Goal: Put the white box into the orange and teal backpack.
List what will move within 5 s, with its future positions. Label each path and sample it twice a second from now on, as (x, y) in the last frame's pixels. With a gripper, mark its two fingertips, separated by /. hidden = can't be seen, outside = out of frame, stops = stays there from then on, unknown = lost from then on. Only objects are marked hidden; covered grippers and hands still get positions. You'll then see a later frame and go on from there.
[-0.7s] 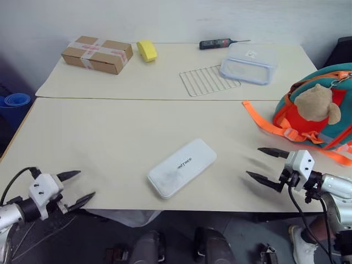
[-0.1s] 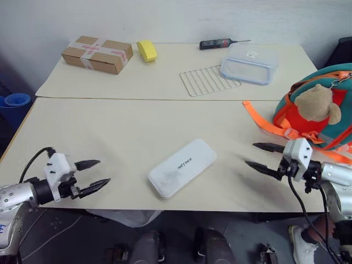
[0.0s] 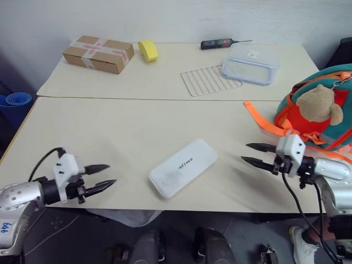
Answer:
white box: (182, 168) (191, 166) (200, 165) (205, 164) (204, 163) (203, 162) (203, 165) (202, 168) (190, 159) (165, 135) (145, 112)
orange and teal backpack: (323, 109) (323, 109) (323, 109) (323, 109) (323, 109) (323, 109) (323, 109) (323, 109) (318, 108) (293, 122) (258, 150)
tan plush keychain: (317, 104) (317, 104) (317, 104) (317, 104) (317, 104) (317, 104) (317, 104) (317, 104) (299, 97) (253, 107) (215, 151)
left gripper: (110, 166)/(117, 180) (129, 164)/(134, 174) (148, 162)/(151, 169) (150, 160)/(154, 167) (168, 159)/(168, 164) (185, 157)/(183, 162) (190, 164)/(187, 165) (186, 171)/(183, 169) (177, 162)/(174, 160) (153, 140)/(151, 139) (131, 120)/(129, 118)
right gripper: (246, 145)/(241, 157) (246, 152)/(242, 160) (245, 159)/(244, 163) (249, 164)/(248, 165) (245, 165)/(244, 166) (241, 166)/(240, 167) (288, 171)/(285, 174) (325, 159)/(324, 161) (290, 123)/(284, 127) (257, 135)/(248, 143) (245, 181)/(241, 192)

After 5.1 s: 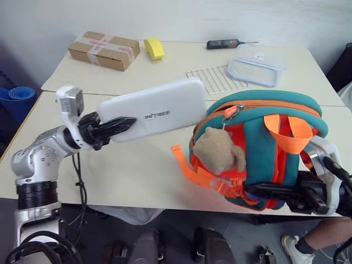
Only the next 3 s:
white box: (152, 110) (195, 126) hidden hidden hidden hidden hidden
orange and teal backpack: (257, 148) (262, 145) (262, 145) (260, 141) (259, 139) (256, 143) (253, 147)
tan plush keychain: (217, 151) (225, 151) (212, 149) (208, 131) (207, 115) (191, 130) (175, 145)
left gripper: (137, 119)/(135, 117) (184, 131)/(182, 127) (245, 134)/(243, 129) (220, 135)/(216, 117) (205, 133)/(199, 105) (189, 141)/(184, 123) (172, 149)/(170, 141)
right gripper: (247, 178)/(244, 188) (245, 173)/(241, 182) (242, 170)/(238, 179) (238, 166)/(234, 174) (236, 162)/(231, 170) (238, 163)/(233, 170) (240, 163)/(235, 169)

